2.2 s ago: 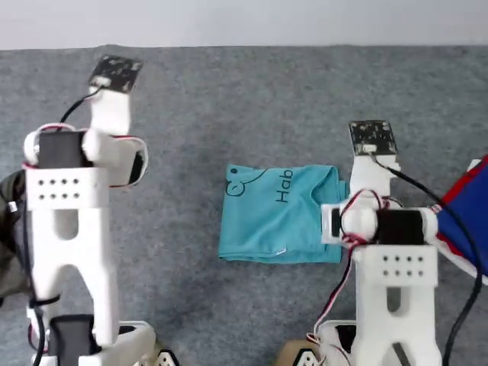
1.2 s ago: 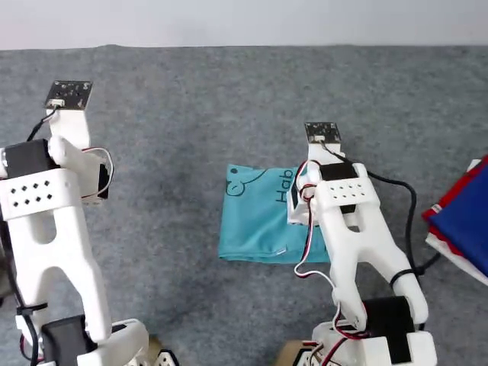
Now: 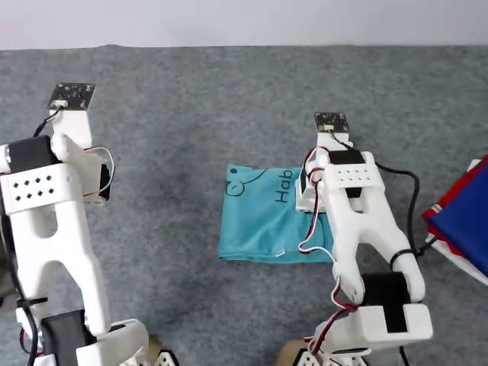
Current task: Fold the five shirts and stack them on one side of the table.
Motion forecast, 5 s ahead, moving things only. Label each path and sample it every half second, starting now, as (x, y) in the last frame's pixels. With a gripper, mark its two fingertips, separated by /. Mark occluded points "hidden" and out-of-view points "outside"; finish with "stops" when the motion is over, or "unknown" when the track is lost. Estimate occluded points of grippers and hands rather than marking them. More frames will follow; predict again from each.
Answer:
teal printed shirt: (282, 214) (288, 214) (288, 214) (286, 214) (286, 214) (286, 214) (294, 206) (303, 198) (304, 182) (301, 173) (300, 173)
right gripper: (319, 213)/(329, 213) (339, 211)/(350, 212) (336, 203)/(347, 203) (317, 190)/(329, 188) (316, 196)/(331, 196) (315, 203)/(333, 204) (322, 193)/(340, 195) (329, 184)/(346, 187) (323, 159)/(337, 154) (315, 149)/(326, 137) (321, 142)/(333, 135)

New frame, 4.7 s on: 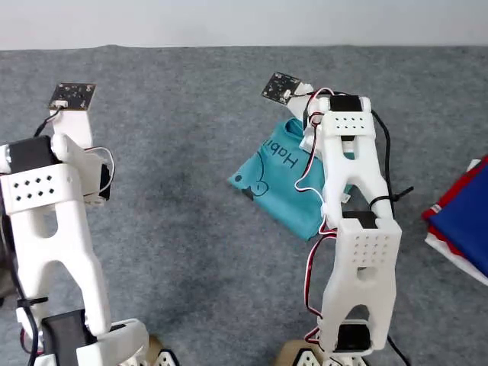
teal printed shirt: (300, 173) (300, 173) (300, 173) (300, 173) (300, 173) (300, 171) (306, 166) (354, 158) (427, 148) (478, 180) (485, 220)
right gripper: (313, 151)/(324, 140) (326, 136)/(340, 131) (339, 120)/(355, 123) (327, 137)/(352, 147) (302, 169)/(337, 186) (301, 175)/(324, 185) (314, 163)/(325, 167) (368, 149)/(376, 153) (446, 140)/(454, 146) outside outside

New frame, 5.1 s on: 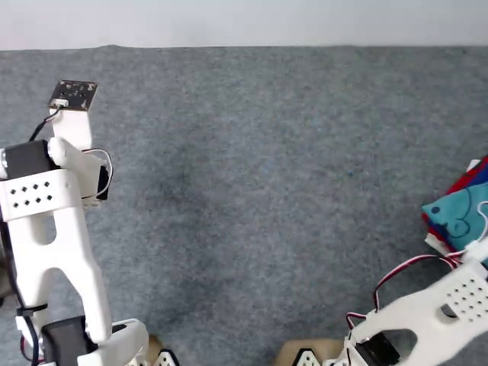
teal printed shirt: (485, 227) (485, 227) (486, 233) (485, 237) (484, 237) (484, 237) (484, 237) (484, 237) (484, 237) hidden (484, 237)
dark olive printed shirt: (3, 238) (3, 238) (3, 238) (3, 238) (3, 238) (3, 238) (3, 238) (3, 235) (73, 201) (231, 174) (225, 222)
left gripper: (78, 189)/(87, 189) (78, 189)/(87, 189) (78, 189)/(87, 189) (78, 189)/(87, 189) (34, 204)/(43, 202) outside outside outside outside (210, 101)/(217, 106) (160, 178)/(176, 183)
right gripper: outside outside outside outside outside (453, 213)/(470, 215) (444, 217)/(460, 220) (436, 220)/(451, 222) (430, 227)/(445, 228) (415, 246)/(430, 246) (387, 243)/(401, 241)

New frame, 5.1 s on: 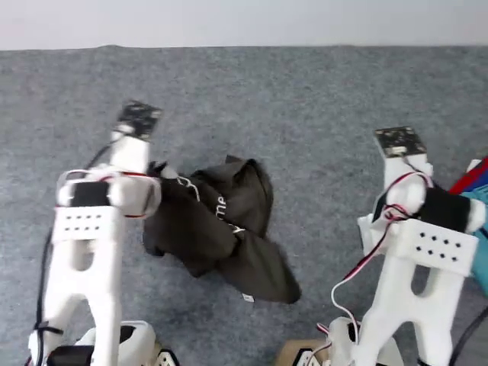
dark olive printed shirt: (219, 226) (219, 226) (219, 226) (219, 226) (219, 226) (219, 224) (217, 217) (201, 216) (182, 220) (171, 222) (171, 222)
left gripper: (143, 188)/(162, 194) (56, 204)/(74, 205) (108, 226)/(127, 234) (157, 246)/(175, 262) (181, 255)/(197, 273) (184, 251)/(190, 257) (136, 212)/(142, 216) (51, 189)/(57, 192) (27, 205)/(32, 208) (12, 215)/(17, 218) (12, 216)/(17, 219)
right gripper: (380, 242)/(393, 239) (360, 241)/(373, 236) (360, 241)/(373, 236) (357, 246)/(370, 240) (355, 249)/(368, 243) (355, 249)/(368, 243) (349, 249)/(361, 243) (318, 251)/(329, 243) (280, 251)/(291, 240) (239, 223)/(249, 207) (217, 205)/(225, 188)

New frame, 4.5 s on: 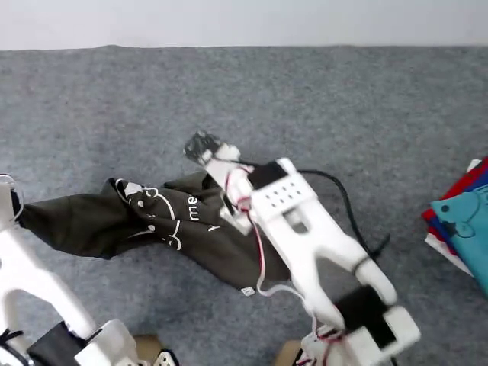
dark olive printed shirt: (171, 222) (171, 222) (171, 222) (172, 222) (173, 222) (175, 214) (184, 195) (198, 147) (208, 114) (217, 103) (232, 125)
left gripper: (12, 215)/(17, 218) (12, 216)/(17, 219) (14, 218)/(19, 221) (15, 220)/(20, 223) (18, 221)/(23, 224) (17, 219)/(21, 222) (24, 192)/(30, 194) (26, 113)/(34, 115) (32, 46)/(39, 47) (45, 9)/(53, 11) (73, 46)/(80, 48)
right gripper: (239, 223)/(249, 207) (217, 205)/(225, 188) (200, 191)/(206, 173) (191, 189)/(196, 172) (189, 184)/(192, 176) (192, 156)/(194, 150) (203, 110)/(206, 104) (263, 60)/(268, 55) (313, 26)/(318, 21) (343, 13)/(349, 7) (353, 43)/(359, 37)

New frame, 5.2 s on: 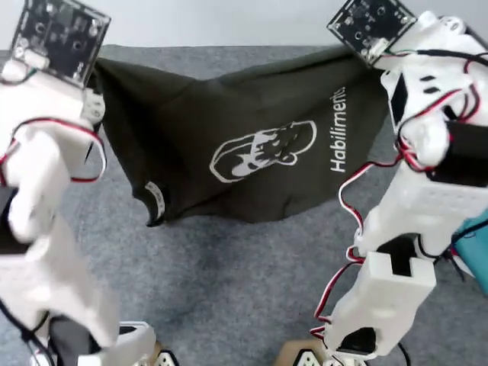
dark olive printed shirt: (238, 133) (213, 122) (210, 183) (213, 190) (219, 184) (233, 187) (234, 184) (240, 169) (249, 166) (246, 178) (243, 202)
left gripper: (84, 61)/(91, 63) (0, 9)/(8, 11) outside outside outside (106, 76)/(112, 79) (138, 73)/(144, 76) (151, 41)/(157, 44) (174, 34)/(180, 38) (162, 68)/(168, 72) (163, 123)/(168, 128)
right gripper: (357, 55)/(363, 49) (433, 27)/(441, 21) (464, 75)/(474, 70) (473, 94)/(482, 89) (450, 99)/(459, 94) (360, 118)/(366, 113) (343, 111)/(348, 105) (339, 78)/(345, 72) (342, 72)/(347, 67) (352, 104)/(357, 99) (359, 146)/(363, 141)

